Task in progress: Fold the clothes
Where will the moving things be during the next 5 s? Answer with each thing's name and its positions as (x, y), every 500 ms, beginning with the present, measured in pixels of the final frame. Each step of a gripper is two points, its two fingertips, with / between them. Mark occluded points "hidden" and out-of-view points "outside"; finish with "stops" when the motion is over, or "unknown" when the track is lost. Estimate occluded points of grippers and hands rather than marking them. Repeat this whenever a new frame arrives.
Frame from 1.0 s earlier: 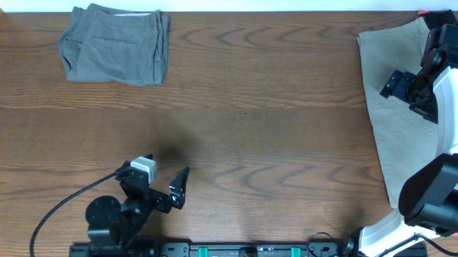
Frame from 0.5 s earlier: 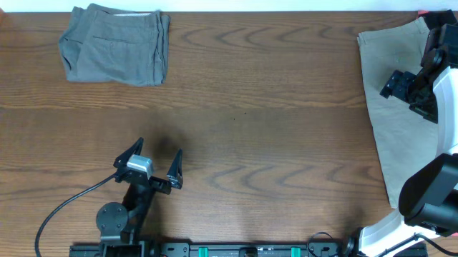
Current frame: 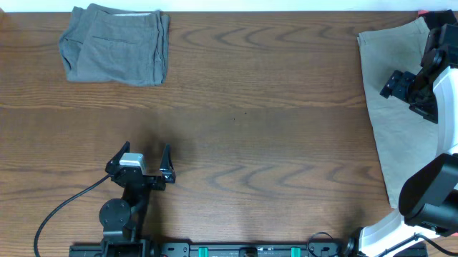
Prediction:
robot's right gripper: (390, 97)/(426, 115) (390, 97)/(426, 115) (390, 97)/(426, 115) (394, 92)/(431, 111) (388, 81)/(438, 97) (375, 125)/(421, 139) (339, 143)/(377, 146) (330, 141)/(365, 139) (333, 142)/(369, 143) stops

